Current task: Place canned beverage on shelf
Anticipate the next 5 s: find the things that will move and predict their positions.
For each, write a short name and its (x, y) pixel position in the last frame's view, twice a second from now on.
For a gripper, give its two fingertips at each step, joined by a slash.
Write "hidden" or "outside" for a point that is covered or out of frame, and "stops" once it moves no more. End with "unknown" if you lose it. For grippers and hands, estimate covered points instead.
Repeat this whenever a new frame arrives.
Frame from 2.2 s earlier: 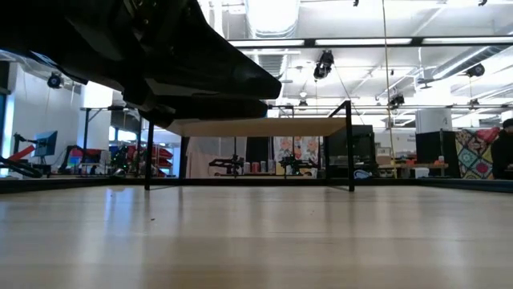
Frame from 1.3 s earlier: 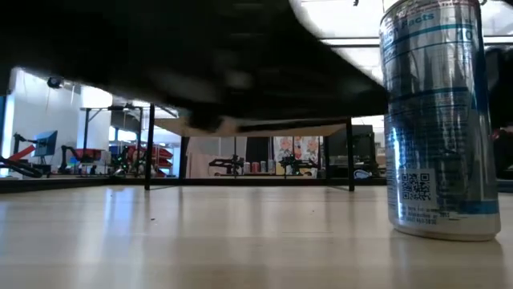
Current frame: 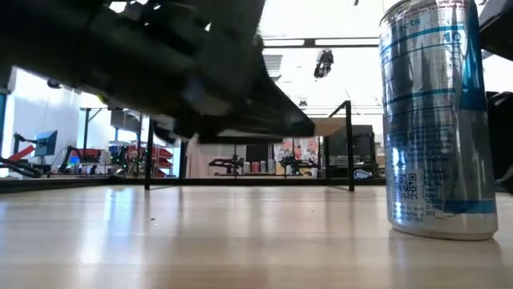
blue and silver Red Bull can: (438, 114) (426, 121) (410, 125) (405, 126) (403, 127) (400, 127) (389, 110) (377, 93) (346, 88) (325, 89) (319, 89)
robot's left gripper: (281, 135)/(309, 129) (361, 159)/(407, 156) (338, 173)/(377, 172) (318, 160)/(353, 158) (290, 177)/(321, 175) (248, 152)/(272, 147) (245, 154)/(268, 149) (245, 152)/(268, 146) (244, 150)/(265, 145) (248, 163)/(268, 158) (244, 169)/(263, 168)
robot's right gripper: outside/(463, 187) (486, 180)/(447, 182) (472, 172)/(439, 176) (489, 153)/(447, 166) (484, 169)/(442, 169) (422, 86)/(383, 109) (401, 76)/(376, 97) (380, 49)/(361, 71) (338, 51)/(331, 69) (321, 61)/(319, 75) (313, 62)/(313, 76)

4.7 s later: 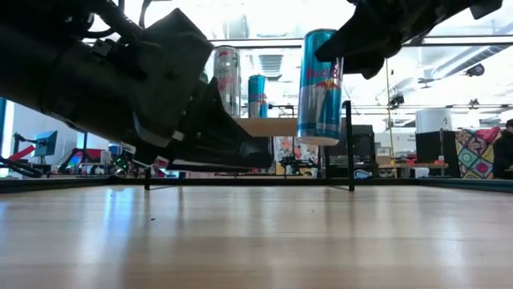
blue and silver Red Bull can: (321, 88) (317, 90) (303, 66) (288, 42) (267, 65) (258, 85) (259, 92) stops
robot's left gripper: (248, 165)/(268, 160) (238, 187)/(258, 192) (263, 178)/(286, 176) (259, 197)/(279, 199) (261, 155)/(276, 151) (229, 168)/(240, 165) (228, 164)/(239, 161) (218, 148)/(229, 143) (174, 103)/(182, 99) (68, 105)/(80, 97) outside
robot's right gripper: (316, 57)/(315, 72) (313, 61)/(313, 75) (309, 53)/(309, 69) (283, 23)/(286, 35) (265, 44)/(270, 52) (249, 72)/(255, 79) (251, 78)/(258, 85) (260, 51)/(266, 60) (276, 26)/(280, 42) (287, 24)/(284, 44) (289, 5)/(283, 27)

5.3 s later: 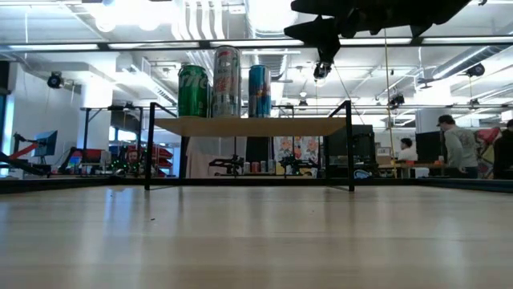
blue and silver Red Bull can: hidden hidden hidden hidden (26, 125) (55, 133) (75, 138) (75, 138) (75, 138) (91, 127) (118, 107)
robot's left gripper: outside outside outside outside (38, 81)/(10, 73) (93, 86)/(85, 83) (114, 60)/(132, 49) (82, 90)/(107, 83) (61, 115)/(100, 115) (75, 131)/(105, 135) (130, 93)/(144, 99)
robot's right gripper: (290, 8)/(284, 31) (291, 11)/(285, 34) (292, 11)/(286, 34) (292, 10)/(286, 34) (292, 8)/(286, 32) (292, 10)/(286, 34) (293, 12)/(287, 36) (293, 13)/(287, 37) (293, 13)/(287, 37) (294, 15)/(288, 38) outside/(320, 14)

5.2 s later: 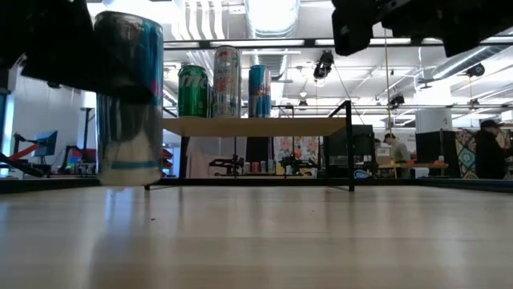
blue and silver Red Bull can: (129, 100) (190, 96) (240, 108) (274, 127) (276, 129) (277, 132) (282, 130) (291, 120) (286, 101) (271, 77) (264, 73)
robot's left gripper: (140, 89)/(151, 92) (205, 88)/(213, 81) (279, 95)/(280, 74) (285, 128)/(278, 121) (287, 136)/(281, 130) (286, 138)/(282, 134) (286, 140)/(286, 138) (265, 142)/(271, 141) (230, 165)/(245, 169) (219, 135)/(241, 142) (207, 151)/(225, 159)
robot's right gripper: outside/(332, 1) outside/(308, 20) (364, 6)/(333, 29) (323, 47)/(287, 78) (300, 56)/(258, 89) (304, 50)/(258, 82) (285, 71)/(257, 91) (281, 75)/(260, 94) (292, 25)/(278, 44) (276, 25)/(277, 36) (250, 55)/(253, 64)

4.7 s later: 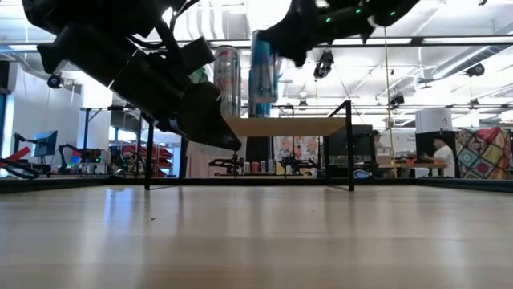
blue and silver Red Bull can: (265, 67) (262, 76) (259, 86) stops
robot's left gripper: (218, 139)/(239, 146) (197, 158)/(216, 166) (200, 156)/(218, 163) (192, 145)/(208, 152) (203, 99)/(206, 92) (177, 48)/(177, 48) (156, 44)/(156, 44) (149, 45)/(149, 45) (146, 57)/(146, 57) (123, 49)/(123, 49) (119, 44)/(119, 44)
robot's right gripper: (260, 37)/(261, 49) (252, 58)/(255, 67) (252, 56)/(257, 68) (290, 38)/(292, 52) (333, 57)/(329, 70) (358, 19)/(358, 20) (406, 12)/(406, 12) (432, 4)/(432, 4) (408, 37)/(408, 37) (394, 51)/(394, 51) (391, 60)/(391, 60)

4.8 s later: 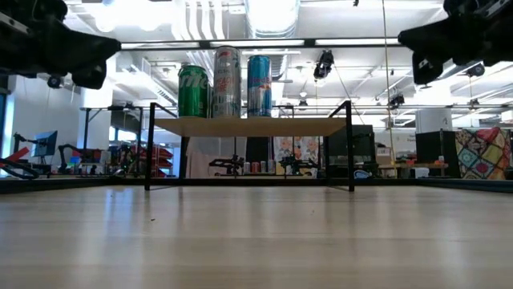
robot's left gripper: (120, 48)/(120, 48) (115, 47)/(115, 47) (113, 52)/(113, 52) (108, 54)/(108, 54) (107, 57)/(107, 57) (108, 58)/(108, 58) (108, 58)/(108, 58) (108, 54)/(108, 54) stops
robot's right gripper: (395, 54)/(395, 54) (399, 52)/(399, 52) (411, 52)/(411, 52) (409, 55)/(409, 55) (408, 67)/(408, 67) stops

